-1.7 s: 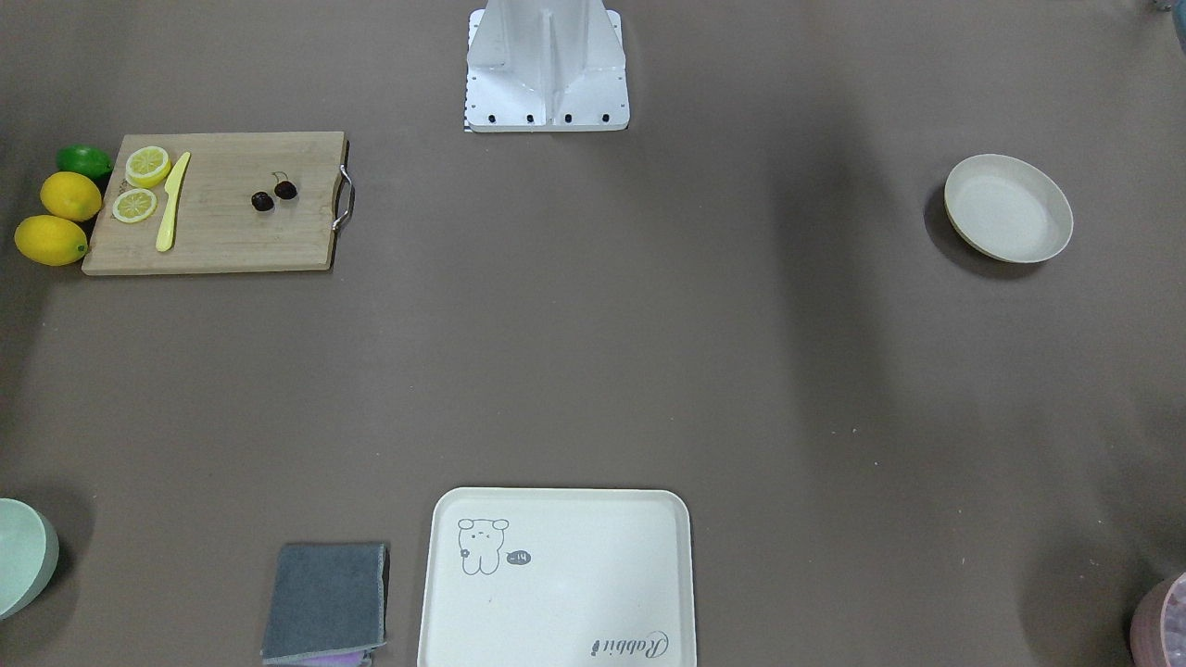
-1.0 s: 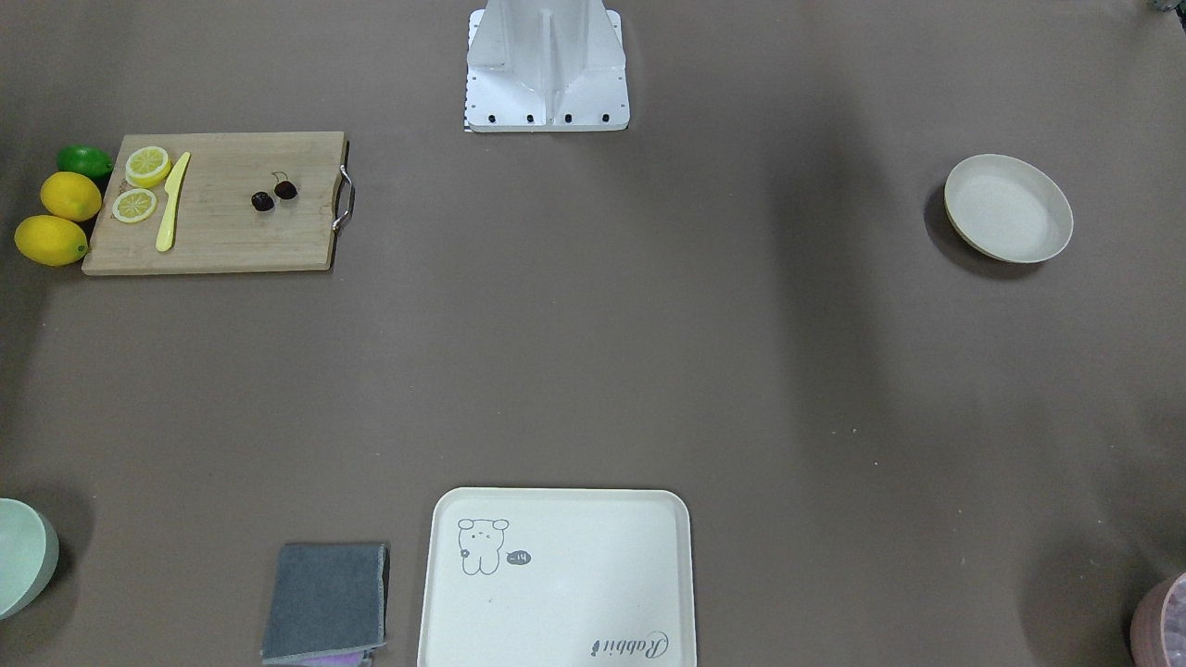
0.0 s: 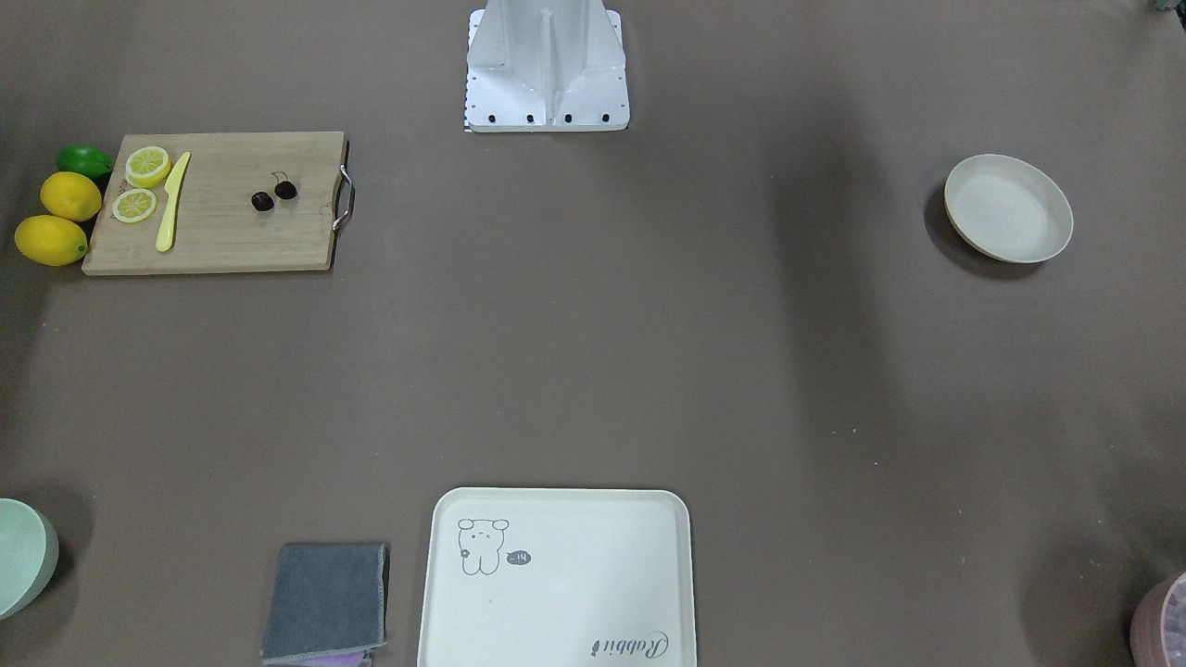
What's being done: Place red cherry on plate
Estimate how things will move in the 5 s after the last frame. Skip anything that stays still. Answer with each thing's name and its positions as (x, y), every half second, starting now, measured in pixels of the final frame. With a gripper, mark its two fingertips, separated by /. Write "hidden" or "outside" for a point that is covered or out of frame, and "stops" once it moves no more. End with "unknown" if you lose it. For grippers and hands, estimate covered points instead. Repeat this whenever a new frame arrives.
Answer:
robot's left gripper: outside outside outside outside outside outside/(1142, 194) (1140, 192)/(1091, 176) (1110, 214)/(1061, 197) (1073, 226)/(1035, 211) (1058, 223)/(1042, 216) (1056, 217)/(1052, 215)

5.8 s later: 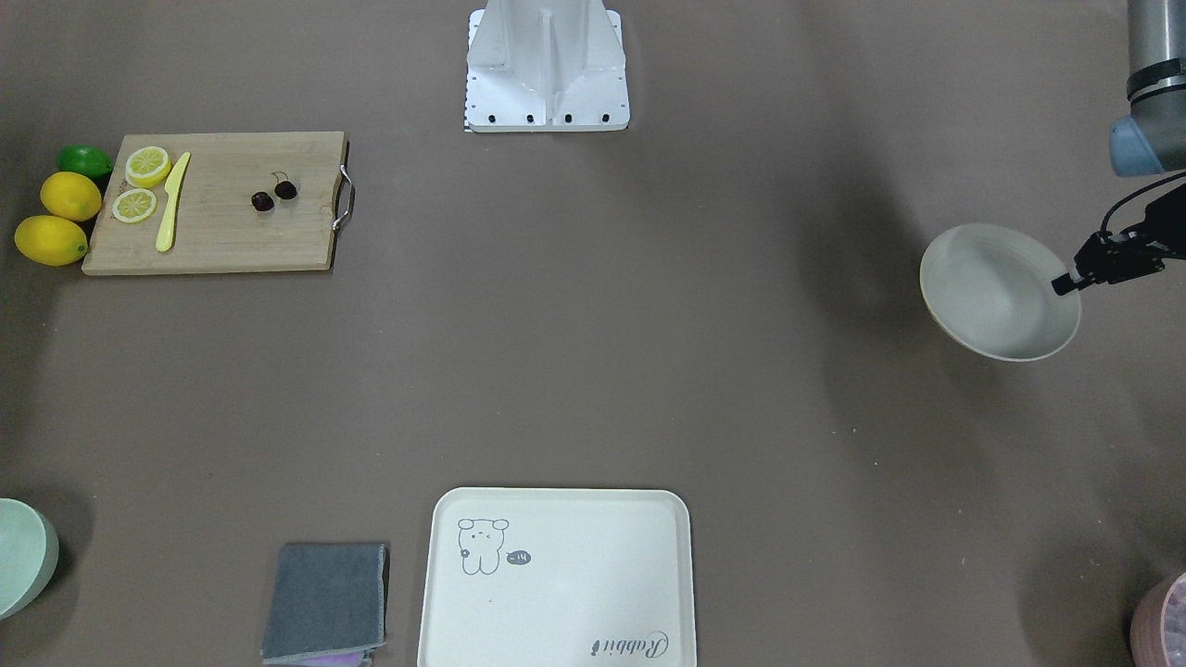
round cream plate: (1001, 293) (840, 328) (699, 343) (606, 312) (572, 301) stops
robot's left gripper: (1055, 291)/(1053, 291) (919, 333)/(917, 333) (737, 325)/(735, 326) (633, 285)/(630, 285) (631, 282)/(628, 282) (644, 286)/(628, 288) (721, 318)/(665, 319) (773, 351)/(714, 352) stops
robot's right gripper: outside outside outside outside outside (138, 307)/(59, 310) (231, 279)/(159, 281) (283, 239)/(223, 226) (289, 207)/(234, 187) (296, 194)/(247, 175) (286, 195)/(267, 187)

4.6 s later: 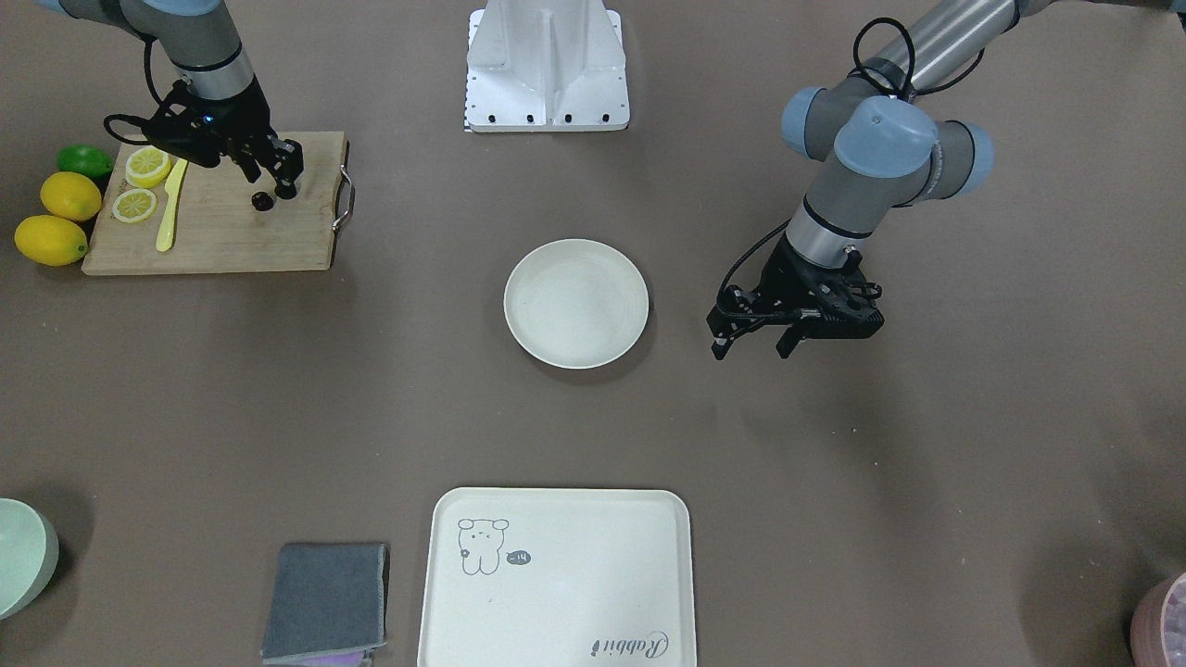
pair of dark red cherries: (274, 195) (276, 196) (279, 197) (291, 203) (349, 225) (470, 271) (519, 291) (554, 294) (582, 293) stops
robot's left gripper: (776, 356)/(716, 357) (776, 356)/(716, 357) (776, 357)/(716, 358) (792, 365)/(731, 365) (864, 394)/(795, 384) (914, 398)/(846, 393) (925, 400)/(856, 395) (928, 402)/(860, 398) (927, 406)/(859, 401) (926, 405)/(857, 400) (998, 380)/(927, 369)
robot's right gripper: (291, 196)/(255, 181) (285, 193)/(271, 187) (281, 189)/(280, 189) (287, 198)/(286, 197) (389, 222)/(387, 221) (469, 266)/(467, 266) (528, 290)/(526, 289) (561, 274)/(559, 274) (581, 292)/(580, 292) (600, 294)/(564, 290) (540, 261)/(470, 253)

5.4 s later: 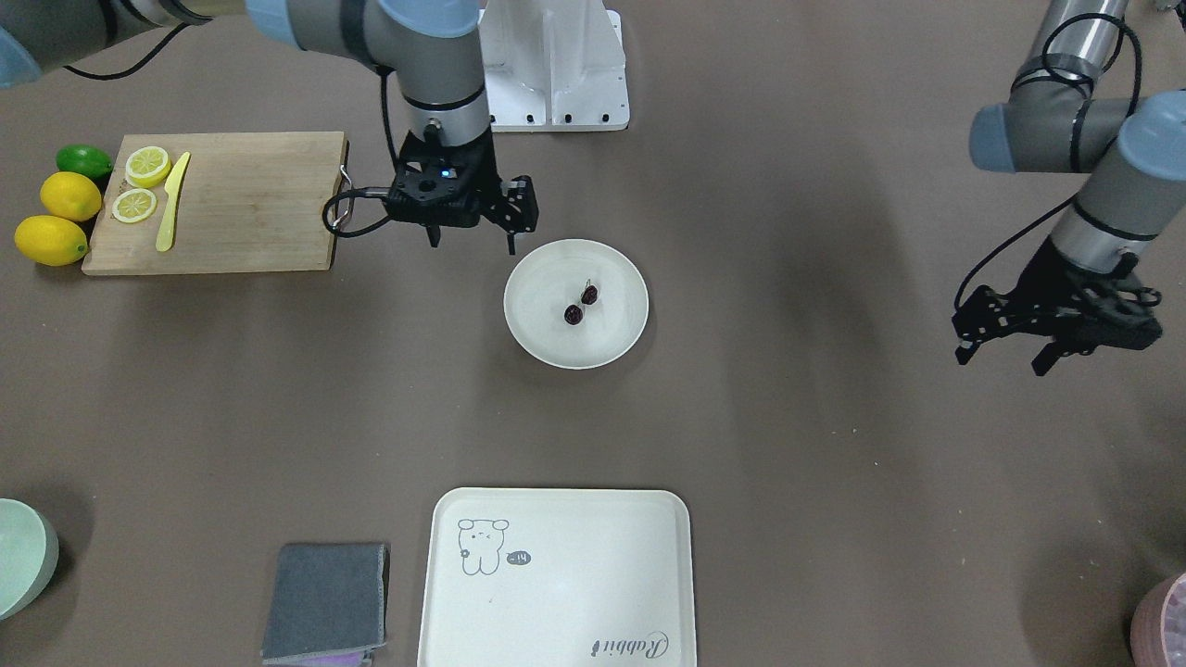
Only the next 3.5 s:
robot's left gripper: (1151, 353)/(1072, 344) outside outside outside outside outside stops
robot's right gripper: (388, 258)/(310, 253) (106, 266)/(12, 270) outside outside outside outside stops

